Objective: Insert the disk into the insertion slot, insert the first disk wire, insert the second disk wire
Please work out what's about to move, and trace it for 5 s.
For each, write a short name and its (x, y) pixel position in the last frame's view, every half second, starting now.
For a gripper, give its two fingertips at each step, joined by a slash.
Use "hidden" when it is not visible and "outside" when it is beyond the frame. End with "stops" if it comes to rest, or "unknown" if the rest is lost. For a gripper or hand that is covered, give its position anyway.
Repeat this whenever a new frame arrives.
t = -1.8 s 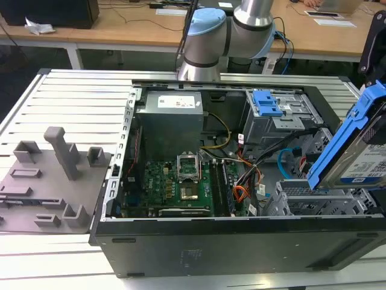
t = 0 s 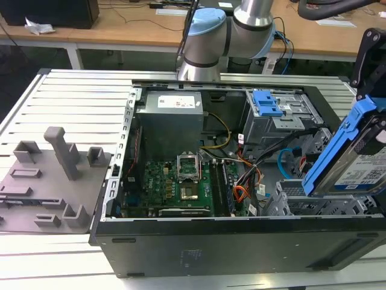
hard disk in blue caddy: (373, 152) (370, 155) (368, 157) (366, 159) (365, 162) (362, 164) (360, 161) (355, 155) (349, 152) (343, 151) (341, 152)
gripper: (347, 132)/(360, 150) (345, 136)/(357, 153) (343, 138)/(355, 155) (342, 140)/(353, 157) (340, 143)/(351, 160) (338, 145)/(349, 162) (336, 144)/(346, 161) (331, 138)/(341, 154) (324, 135)/(333, 150) (320, 135)/(328, 150) (316, 136)/(324, 151)

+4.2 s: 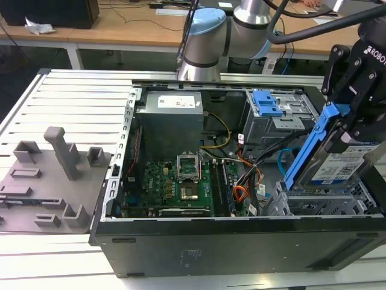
hard disk in blue caddy: (345, 150) (342, 152) (340, 154) (337, 158) (335, 160) (333, 162) (331, 165) (328, 168) (326, 172) (317, 187) (303, 211)
gripper: (322, 134)/(331, 149) (319, 135)/(327, 150) (315, 136)/(323, 151) (313, 140)/(320, 155) (310, 143)/(318, 158) (309, 146)/(316, 161) (307, 149)/(314, 164) (305, 152)/(312, 167) (304, 154)/(310, 169) stops

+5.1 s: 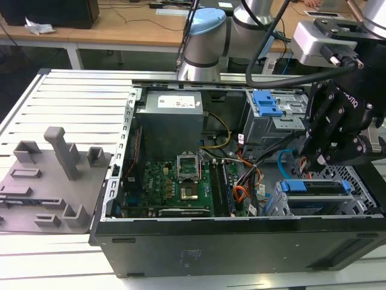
gripper: (304, 153)/(311, 170) (306, 160)/(308, 164) (307, 162)/(307, 162) (309, 161)/(309, 162) (319, 161)/(319, 161) (316, 167)/(316, 167) (313, 172)/(313, 172) (318, 173)/(318, 173) stops

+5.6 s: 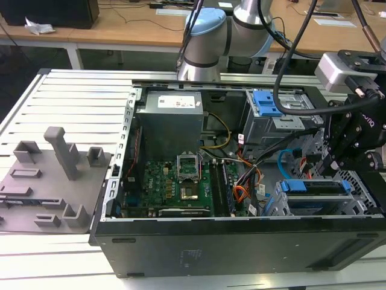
gripper: (323, 172)/(323, 172) (323, 171)/(323, 172) (321, 168)/(325, 175) (319, 164)/(326, 177) (315, 156)/(321, 168) (310, 147)/(316, 158) (309, 146)/(314, 158) (308, 149)/(313, 161) (307, 151)/(312, 163) (308, 155)/(311, 160) (309, 156)/(310, 159)

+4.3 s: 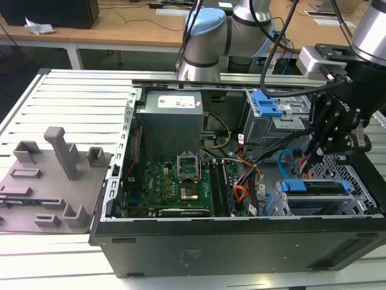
red and orange disk wire with black connector: (306, 163) (307, 164) (307, 164) (309, 166) (312, 170) (313, 172) (315, 174) (316, 174) stops
gripper: (307, 152)/(312, 163) (309, 156)/(310, 159) (309, 157)/(311, 160) (312, 163)/(314, 166) (315, 168)/(316, 171) (317, 173)/(319, 176) (319, 176)/(320, 179) (320, 176)/(322, 179) (325, 176)/(327, 179) stops

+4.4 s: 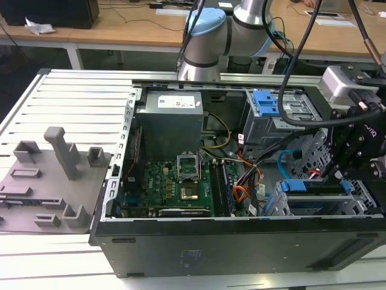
gripper: (325, 178)/(327, 181) (324, 177)/(326, 180) (324, 176)/(325, 179) (323, 177)/(325, 180) (324, 179)/(325, 182) (323, 179)/(325, 182) (324, 176)/(327, 183) (334, 163)/(338, 170) (335, 162)/(339, 169) (337, 165)/(337, 165) (337, 165)/(337, 165)

